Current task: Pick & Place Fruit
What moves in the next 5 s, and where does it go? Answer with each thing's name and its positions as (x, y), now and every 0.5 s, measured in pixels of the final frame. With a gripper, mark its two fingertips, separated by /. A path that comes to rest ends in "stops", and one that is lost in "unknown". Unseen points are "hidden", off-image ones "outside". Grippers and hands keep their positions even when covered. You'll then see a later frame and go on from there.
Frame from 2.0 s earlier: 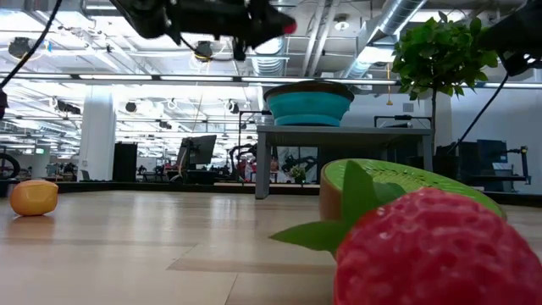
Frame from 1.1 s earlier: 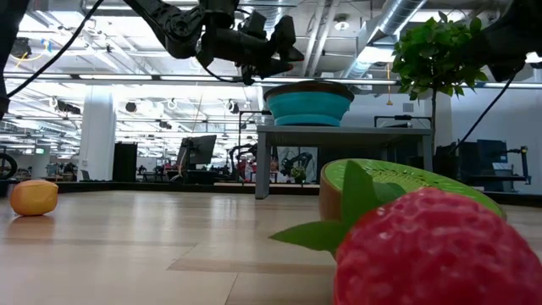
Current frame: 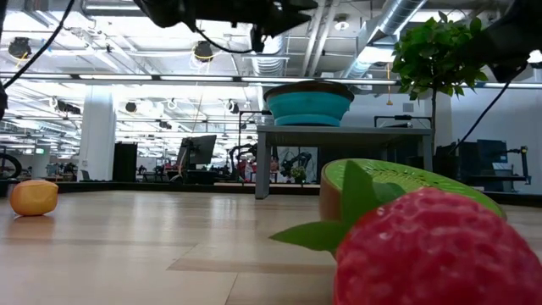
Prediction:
robot's left gripper: (313, 17)/(319, 7) outside outside (261, 20)/(261, 19) outside (252, 32)/(252, 32) (86, 155)/(87, 155) (78, 178)/(79, 178) (79, 178)/(80, 178) (56, 181)/(70, 175) (22, 182)/(36, 169)
robot's right gripper: (453, 58)/(453, 58) (448, 61)/(448, 61) (432, 69)/(432, 69) (429, 71)/(429, 71) (429, 71)/(429, 71) (431, 75)/(431, 75) (433, 78)/(433, 78) stops

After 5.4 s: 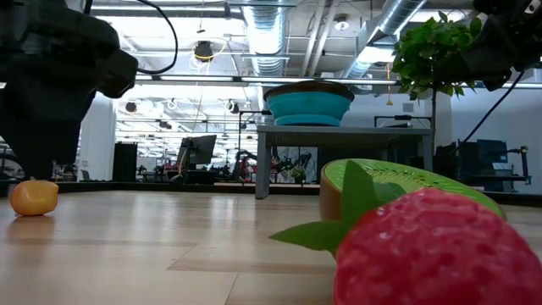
yellow and red pear: (34, 197) (37, 197) (51, 195) (58, 196) stops
robot's left gripper: (46, 178)/(67, 164) (21, 200)/(43, 188) (19, 212)/(36, 203) (41, 184)/(56, 172) (112, 110)/(107, 95) (84, 168)/(74, 162) (88, 192)/(74, 181) (75, 199)/(50, 184) (77, 215)/(53, 207) (73, 215)/(57, 209) (72, 212)/(58, 206)

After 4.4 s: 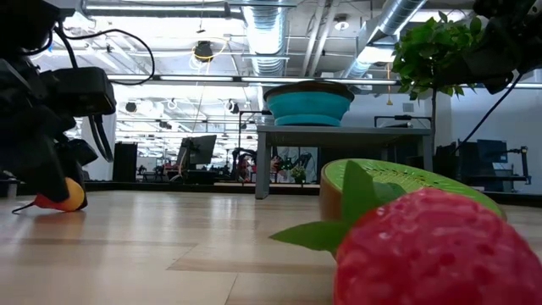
yellow and red pear: (61, 195) (60, 195) (60, 195) (60, 195) (95, 168) (179, 102) (242, 56) (274, 43) (284, 58) hidden hidden
robot's left gripper: (74, 215)/(55, 209) (72, 213)/(58, 207) (74, 212)/(59, 206) (77, 210)/(63, 203) (91, 198)/(79, 189) (188, 115)/(186, 95) (261, 32)/(264, 19) (275, 29)/(281, 22) (286, 65)/(294, 60) (287, 67)/(298, 58) (295, 30)/(302, 20)
robot's right gripper: (435, 82)/(435, 82) (435, 82)/(435, 82) (435, 82)/(435, 82) (434, 83)/(434, 83) (434, 83)/(434, 83) (434, 83)/(434, 83) (433, 83)/(433, 83) (424, 87)/(424, 87) (415, 93)/(415, 93) stops

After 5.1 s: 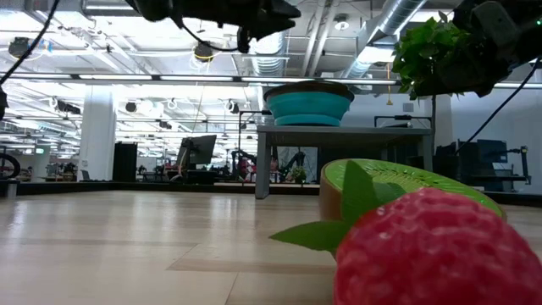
robot's left gripper: (297, 23)/(302, 14) outside outside outside (224, 15)/(224, 15) (188, 3)/(188, 3) outside outside outside outside (223, 3)/(223, 3)
robot's right gripper: (416, 94)/(416, 94) (423, 87)/(423, 87) (430, 67)/(430, 67) (432, 48)/(432, 48) (427, 14)/(427, 14) outside outside (438, 30)/(438, 30) (443, 50)/(443, 50) (457, 91)/(457, 91) (469, 93)/(469, 93)

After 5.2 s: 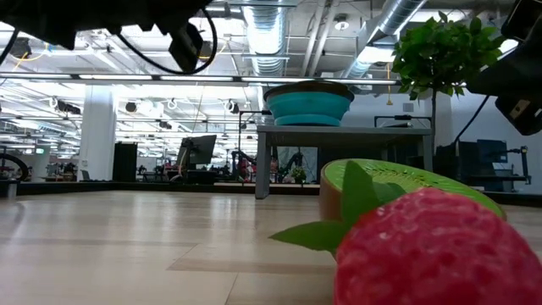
red strawberry with leaves: (427, 254) (427, 254) (427, 254) (427, 254) (427, 254) (427, 254) (427, 254) (435, 255) (458, 256) (454, 248) (407, 235)
kiwi half: (410, 216) (410, 216) (410, 216) (410, 216) (410, 216) (410, 216) (410, 216) (410, 216) (406, 217) (392, 213) (379, 207)
robot's left gripper: outside outside outside outside outside outside (368, 52)/(368, 52) (393, 203)/(393, 203) (434, 170)/(434, 170) (424, 183)/(424, 183) (382, 227)/(382, 227)
robot's right gripper: (469, 91)/(469, 91) (469, 89)/(469, 89) (463, 84)/(463, 84) (478, 74)/(478, 74) (479, 72)/(479, 72) (480, 77)/(480, 77) (480, 82)/(480, 82) (479, 85)/(479, 85) (464, 91)/(464, 91) stops

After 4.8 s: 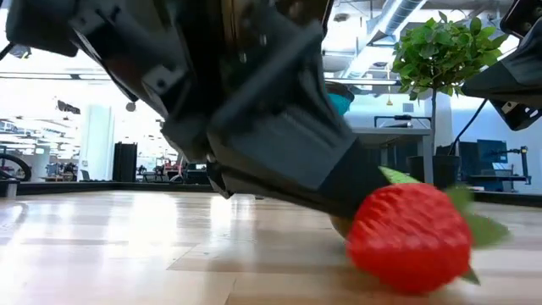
red strawberry with leaves: (418, 237) (390, 232) stops
kiwi half: (379, 207) hidden (359, 199) stops
robot's left gripper: (401, 209)/(401, 209) (398, 205)/(398, 205) (399, 194)/(399, 194) (369, 216)/(369, 216) (380, 224)/(380, 224) (284, 209)/(284, 209) (268, 165)/(268, 164) (272, 161)/(270, 159) (272, 164)/(264, 150) (283, 161)/(278, 150) (316, 206)/(324, 201)
robot's right gripper: (464, 93)/(464, 93) (464, 96)/(464, 96) (465, 101)/(465, 101) (465, 104)/(465, 104) (466, 105)/(466, 105) (465, 105)/(465, 105) (446, 110)/(446, 110) stops

